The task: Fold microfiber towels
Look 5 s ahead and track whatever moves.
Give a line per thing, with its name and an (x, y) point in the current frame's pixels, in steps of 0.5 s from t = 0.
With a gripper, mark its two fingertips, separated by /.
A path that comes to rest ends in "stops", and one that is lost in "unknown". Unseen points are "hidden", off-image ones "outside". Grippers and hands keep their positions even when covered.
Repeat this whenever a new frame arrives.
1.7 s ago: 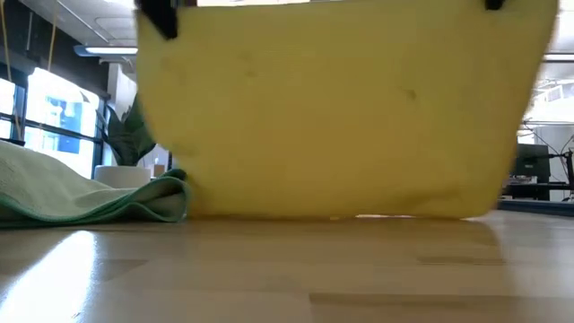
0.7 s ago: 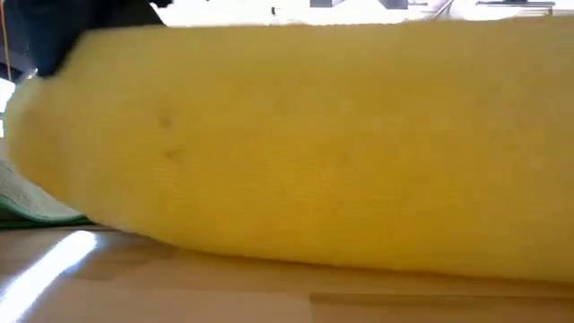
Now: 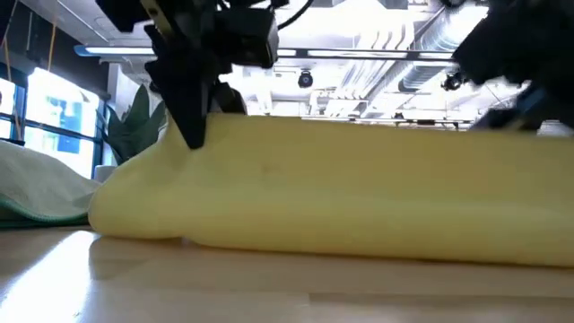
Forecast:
yellow microfiber towel: (345, 190) (351, 213) (352, 218) (348, 224) (348, 224) (348, 224) (348, 224) (349, 223) (351, 222) (350, 221) (345, 222)
robot's left gripper: (194, 146)/(194, 146) (211, 188)/(211, 188) (209, 202)/(209, 202) (208, 205)/(202, 205) (236, 177)/(226, 176) (229, 189)/(208, 186) (270, 205)/(260, 207) (312, 200)/(310, 201) (309, 224)/(308, 227) (312, 224)/(312, 226) (341, 198)/(346, 194)
robot's right gripper: outside (536, 193)/(536, 193) (518, 198)/(509, 202) (528, 169)/(513, 178) (518, 136)/(528, 152) outside (571, 131)/outside outside outside (535, 238)/outside (530, 198)/(571, 223)

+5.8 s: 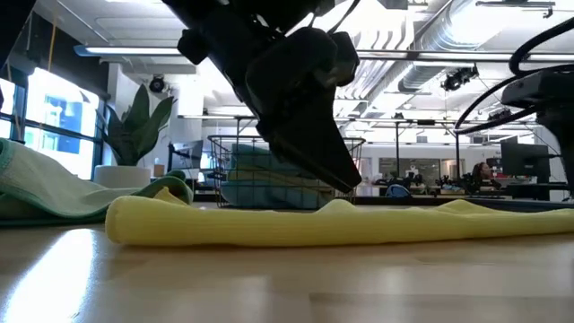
yellow microfiber towel: (339, 224) (339, 224) (339, 224) (343, 222) (355, 212) (330, 205) (291, 204) (265, 211) (256, 219) stops
robot's left gripper: (348, 187)/(354, 182) (348, 186)/(354, 181) (349, 185)/(355, 180) (338, 180)/(347, 171) (324, 59)/(333, 28) outside outside outside outside outside (127, 96)/(127, 70)
robot's right gripper: outside (548, 222)/outside (551, 223)/(568, 230) (562, 212)/(562, 213) (482, 144)/(482, 144) (337, 152)/(337, 152) (232, 135)/(232, 135) (186, 166)/(186, 166) (145, 139)/(179, 173) (270, 67)/(294, 107) (380, 108)/(391, 115)

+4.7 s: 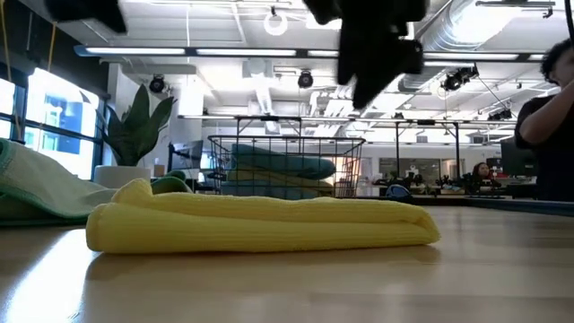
yellow microfiber towel: (256, 223) (256, 223) (259, 223) (282, 223) (320, 218) (335, 216) (335, 216) (335, 216) (335, 213) (336, 184) (387, 117)
pale green towel with teal trim: (65, 192) (65, 192) (65, 192) (67, 192) (77, 194) stops
robot's left gripper: (127, 28)/outside (168, 124)/(171, 99) (205, 212)/(206, 202) (223, 232)/(228, 223) (256, 226)/(265, 218) (264, 222)/(274, 216) (265, 221)/(275, 214) (266, 220)/(276, 213) (287, 155)/(298, 133) (305, 88)/(310, 60) (327, 15)/outside
robot's right gripper: (335, 85)/(350, 109) (396, 151)/(408, 154) (385, 204)/(406, 216) (375, 204)/(393, 226) (388, 172)/(405, 197) (396, 194)/(418, 216) (372, 206)/(398, 233) (366, 210)/(378, 223) (369, 199)/(369, 199) (335, 142)/(335, 142) (386, 35)/(386, 35)

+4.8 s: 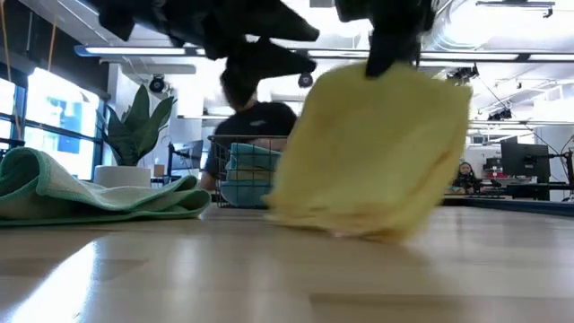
yellow microfiber towel: (371, 153) (411, 63) (391, 70) (372, 77) (395, 100) (351, 101) (297, 115) (287, 144) (294, 154) (292, 161) (292, 161)
robot's left gripper: (312, 68)/(314, 41) outside outside (348, 30)/outside (305, 50)/(315, 27) (274, 23)/outside outside outside outside (189, 58)/(201, 33) (68, 143)/(31, 139)
robot's right gripper: (367, 87)/(367, 87) outside outside (377, 8)/(377, 8) (395, 63)/(395, 63) (346, 55)/(346, 55) (282, 50)/(282, 50) (288, 126)/(288, 126) (302, 132)/(310, 137) (332, 66)/(340, 70) (380, 50)/(385, 55)

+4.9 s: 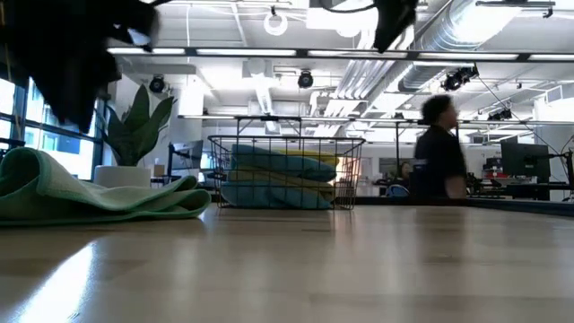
pale green towel with teal trim: (81, 195) (82, 194) (90, 182) (180, 131) (307, 77) (323, 73) (332, 69) (354, 52) (373, 44) (354, 49) (344, 54)
fluffy lime green towel: hidden hidden hidden hidden (47, 214) (56, 215) (63, 215) stops
robot's left gripper: (93, 130)/(77, 123) (77, 166)/(40, 184) (80, 156)/(77, 156) (158, 70)/(158, 70) outside outside outside outside outside stops
robot's right gripper: (374, 50)/(378, 55) (388, 56)/(395, 65) (387, 50)/(397, 64) outside/(362, 8) outside outside outside outside outside outside outside

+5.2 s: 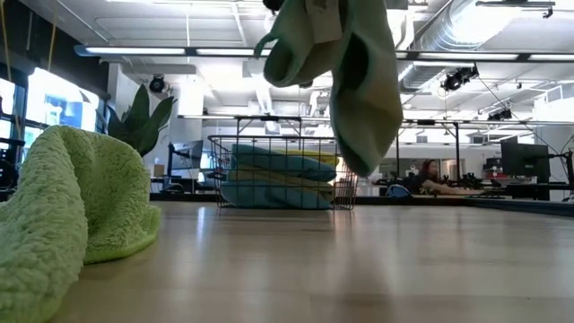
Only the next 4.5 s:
pale green towel with teal trim: (343, 56) (339, 81) (335, 84) (331, 75) (338, 71) (348, 76) (340, 82) (332, 88) (347, 112) (368, 140)

